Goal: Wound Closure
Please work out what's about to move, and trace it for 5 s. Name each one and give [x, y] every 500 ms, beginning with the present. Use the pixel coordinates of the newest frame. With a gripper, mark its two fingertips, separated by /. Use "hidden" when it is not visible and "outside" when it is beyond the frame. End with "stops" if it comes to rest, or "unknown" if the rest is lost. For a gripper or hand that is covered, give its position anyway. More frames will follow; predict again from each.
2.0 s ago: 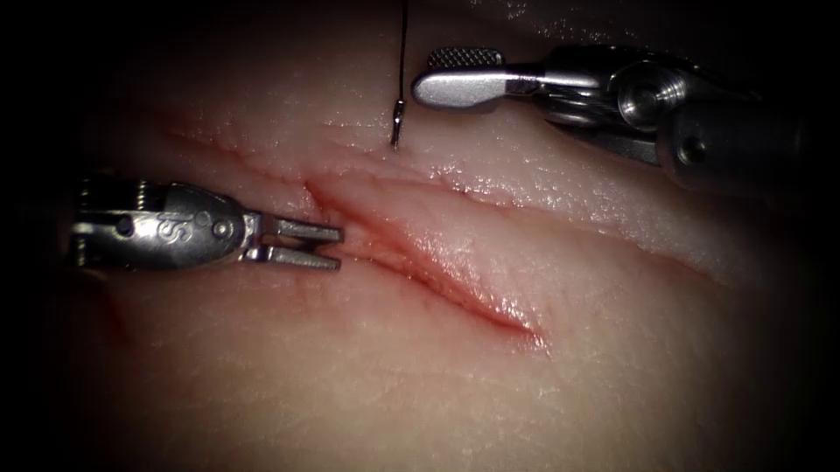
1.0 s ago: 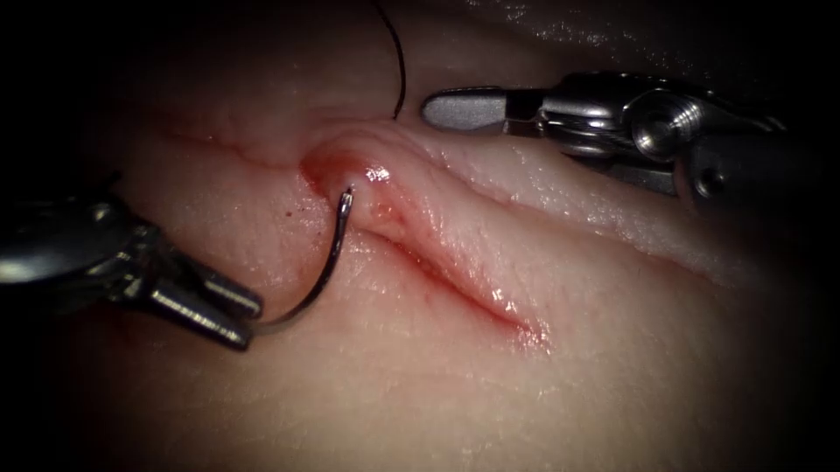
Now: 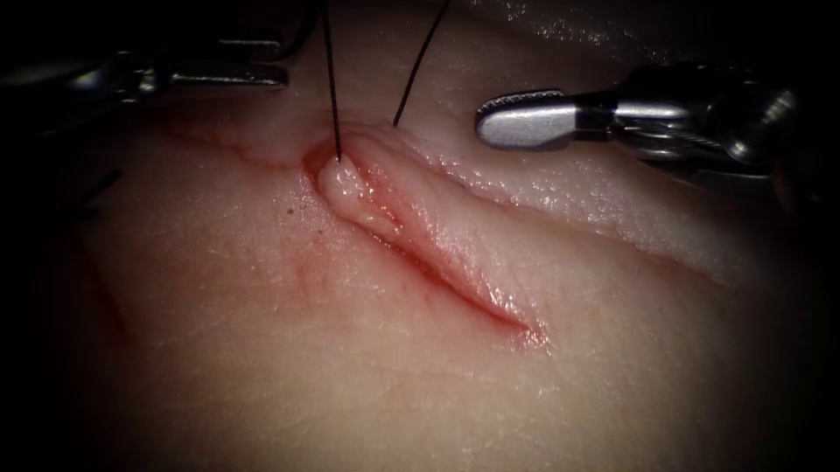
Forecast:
curved suture needle: [295, 24] [389, 30] [446, 67] [469, 100] [472, 109] [469, 114] [476, 120] [436, 152] [421, 166] [416, 173] [413, 177]
black suture thread: [374, 76] [393, 73] [406, 72] [413, 76] [415, 79] [414, 79] [415, 81] [398, 84] [390, 87] [386, 88] [383, 91]
left gripper: [280, 47]/[287, 77] [380, 60]/[390, 99] [449, 114]/[458, 154] [477, 163]/[483, 201] [482, 175]/[486, 213] [479, 178]/[484, 216] [391, 136]/[414, 298] [289, 207]/[293, 261] [301, 232]/[301, 250] [342, 236]/[343, 253] [364, 230]/[365, 246]
right gripper: [476, 128]/[479, 111] [505, 102]/[510, 88] [511, 104]/[518, 90] [481, 104]/[488, 90] [445, 91]/[451, 81] [426, 86]/[430, 79] [440, 74]/[444, 66] [396, 97]/[403, 84] [379, 109]/[388, 91] [372, 115]/[384, 94] [366, 121]/[381, 96]

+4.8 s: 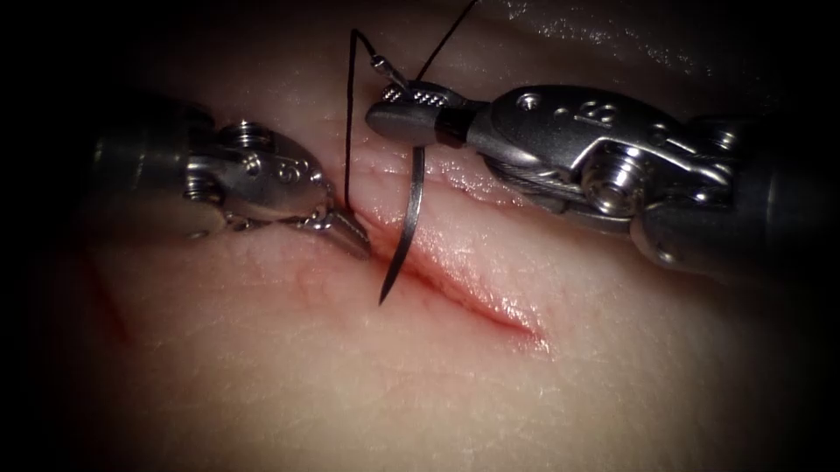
curved suture needle: [413, 177] [413, 177] [387, 138] [352, 151] [342, 166] [333, 181] [320, 184] [322, 197] [322, 196] [317, 194] [304, 193]
black suture thread: [383, 89] [383, 94] [378, 89] [374, 98] [365, 97] [356, 95] [352, 94] [359, 94] stops
left gripper: [366, 239]/[367, 256] [360, 218]/[361, 232] [349, 216]/[336, 235] [332, 219]/[319, 236] [305, 229]/[296, 247] [278, 239]/[274, 259] [264, 264]/[260, 281] [242, 293]/[238, 311] [240, 297]/[236, 314] [237, 296]/[233, 313] [225, 298]/[221, 314]
right gripper: [367, 119]/[381, 96] [364, 123]/[381, 96] [350, 79]/[371, 54] [312, 87]/[335, 64] [305, 100]/[328, 75] [297, 113]/[320, 86] [289, 118]/[312, 92] [303, 119]/[325, 96] [314, 112]/[339, 93] [314, 111]/[338, 95] [298, 122]/[316, 111]

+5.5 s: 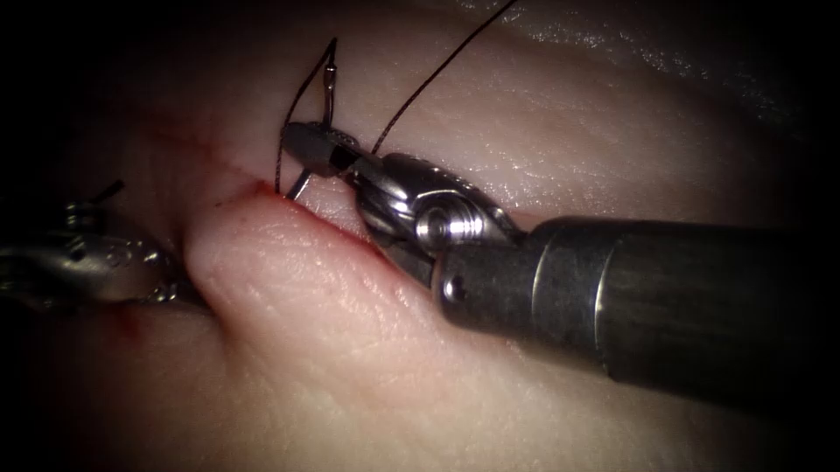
curved suture needle: [291, 191] [280, 189] [270, 178] [268, 182] [267, 190] [261, 194] [250, 189] [219, 178] [220, 172] [266, 188] [313, 195]
black suture thread: [365, 98] [352, 98] [344, 90] [345, 93] [352, 98] [352, 99] [354, 92] [357, 80] [345, 73] [369, 76] [392, 95]
left gripper: [214, 300]/[210, 316] [198, 296]/[195, 312] [194, 297]/[190, 312] [191, 298]/[187, 314] [186, 299]/[182, 315] [177, 299]/[173, 315] [176, 301]/[172, 316] [185, 303]/[181, 319] [192, 296]/[188, 313] [178, 258]/[174, 277] [185, 209]/[178, 249]
right gripper: [282, 134]/[294, 126] [265, 138]/[274, 129] [255, 130]/[263, 121] [250, 141]/[258, 132] [248, 162]/[254, 153] [244, 167]/[251, 159] [229, 158]/[236, 152] [191, 137]/[196, 135] [206, 111]/[212, 131] [319, 106]/[330, 144] [404, 167]/[419, 167]

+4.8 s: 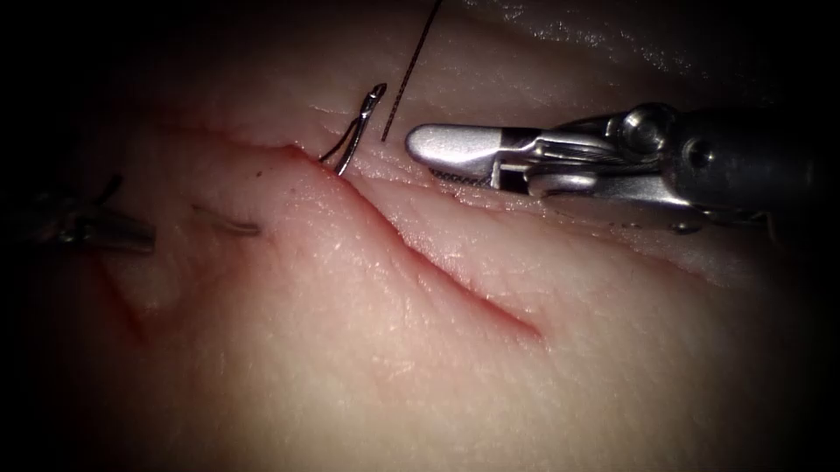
curved suture needle: [310, 194] [318, 197] [320, 197] [324, 199] [327, 211] [277, 238] [214, 272] [171, 276] [139, 201] [120, 156] [123, 133]
black suture thread: [391, 94] [392, 96] [394, 97] [395, 98] [394, 97] [382, 103] [384, 108] [389, 121] [355, 138] [337, 143] [331, 131]
left gripper: [155, 231]/[152, 249] [231, 177]/[217, 248] [253, 212]/[235, 278] [286, 218]/[266, 271] [276, 220]/[262, 255] [222, 227]/[211, 256] [166, 239]/[152, 271] [117, 238]/[101, 268] [80, 208]/[70, 230] [58, 187]/[51, 206] [62, 173]/[55, 191]
right gripper: [407, 140]/[416, 157] [399, 207]/[423, 182] [400, 202]/[421, 169] [394, 203]/[415, 169] [387, 209]/[408, 173] [374, 247]/[385, 185] [318, 281]/[325, 190] [266, 289]/[277, 194] [280, 318]/[290, 234] [283, 330]/[295, 252] [267, 286]/[283, 216]

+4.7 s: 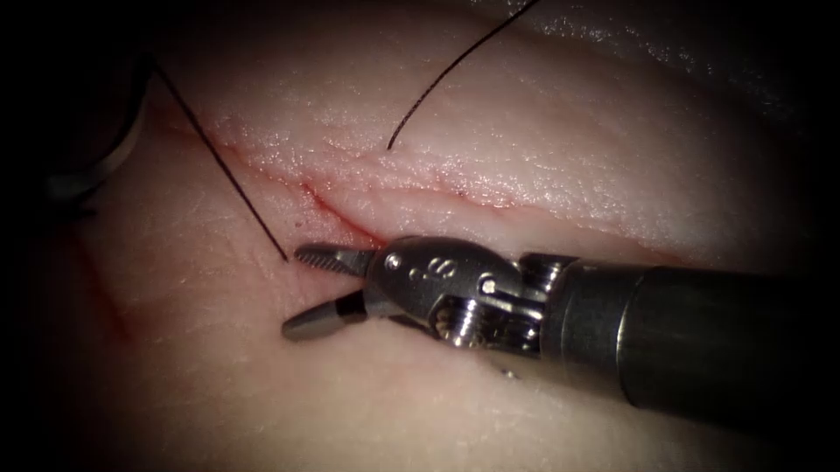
curved suture needle: [115, 147] [127, 125] [139, 103] [169, 69] [160, 73] hidden hidden hidden [113, 73] [119, 73] [112, 76]
black suture thread: [335, 142] [328, 125] [325, 127] [311, 139] [298, 144] [310, 140] [320, 133] [308, 153] [252, 216] [234, 219] [223, 229]
left gripper: [52, 181]/[46, 199] [68, 168]/[62, 186] [79, 133]/[72, 152] [88, 69]/[82, 90] [84, 73]/[77, 94] outside outside outside [91, 58]/[88, 79] stops
right gripper: [282, 330]/[295, 253] [257, 256]/[274, 191] [252, 257]/[259, 240] [228, 327]/[238, 285] [209, 364]/[232, 253] [288, 311]/[305, 225] [262, 255]/[271, 229] [235, 300]/[241, 283] [131, 388]/[139, 348] [220, 361]/[239, 244] [249, 325]/[261, 233]

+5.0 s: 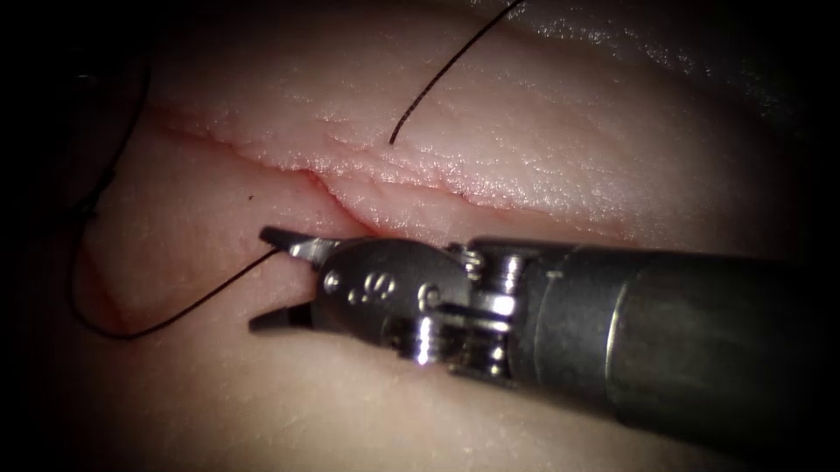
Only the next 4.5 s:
curved suture needle: [112, 76] [112, 79] [114, 82] [118, 88] [116, 93] [118, 97] stops
black suture thread: [223, 229] [223, 216] [234, 238] [251, 262] [256, 262] [253, 261] [247, 260] [257, 269] stops
left gripper: [92, 58]/[89, 81] [94, 58]/[92, 83] [99, 61]/[98, 87] [106, 65]/[106, 92] [111, 70]/[114, 97] [118, 73]/[125, 100] stops
right gripper: [249, 325]/[261, 233] [247, 262]/[252, 244] [190, 363]/[195, 347] [134, 454]/[139, 419] [227, 372]/[234, 253] [248, 311]/[253, 234] [228, 304]/[231, 286] [173, 399]/[176, 378] [151, 435]/[155, 395] [233, 376]/[237, 283]

